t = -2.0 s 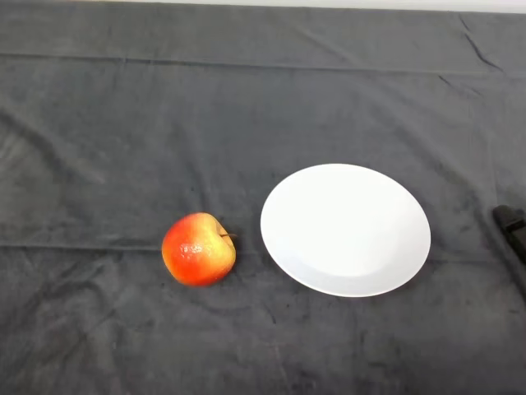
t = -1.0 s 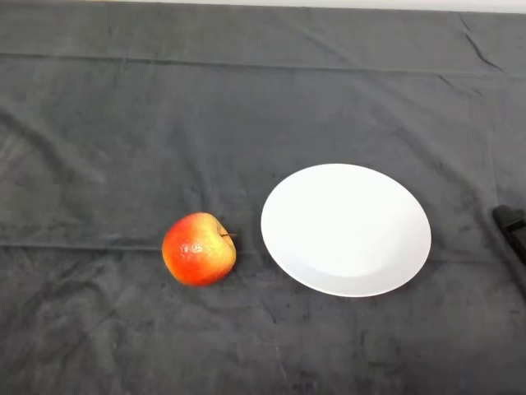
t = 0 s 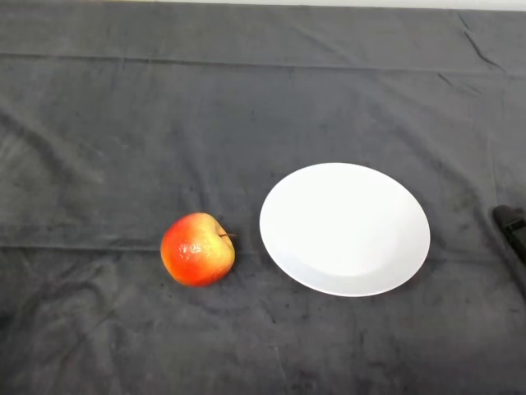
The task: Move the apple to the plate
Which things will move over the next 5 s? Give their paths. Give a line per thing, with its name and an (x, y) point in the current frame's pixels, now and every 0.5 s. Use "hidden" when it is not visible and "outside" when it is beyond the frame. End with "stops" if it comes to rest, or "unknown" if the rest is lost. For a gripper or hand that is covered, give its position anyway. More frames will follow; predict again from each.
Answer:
red and yellow apple: (199, 249) (199, 249) (199, 249) (199, 249) (199, 249) (199, 249) (224, 257) (225, 239) (240, 218) (290, 225) (316, 230)
robot's left hand: outside outside (45, 260) (107, 271) (158, 252) (198, 239) (237, 256) (239, 243) (255, 219) (304, 228) (330, 234)

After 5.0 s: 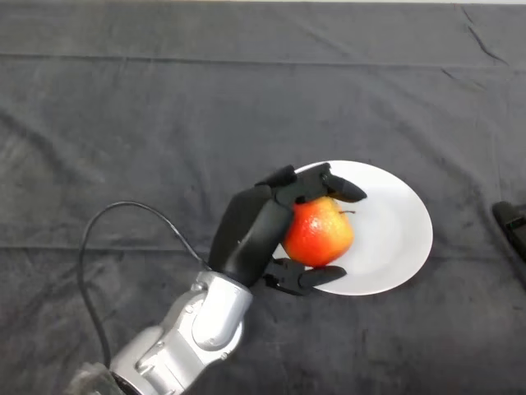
red and yellow apple: (316, 230) (330, 239) (334, 237) (331, 185) (332, 206) (312, 219) (321, 177) (303, 217) (338, 212) (298, 186) (324, 218)
robot's left hand: (330, 234) (345, 243) (350, 237) (344, 221) (330, 215) (280, 182) (179, 158) (29, 136) outside outside outside

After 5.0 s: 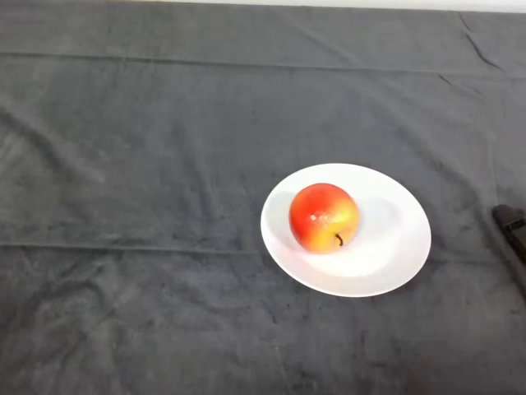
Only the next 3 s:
red and yellow apple: (324, 218) (319, 188) (311, 183) stops

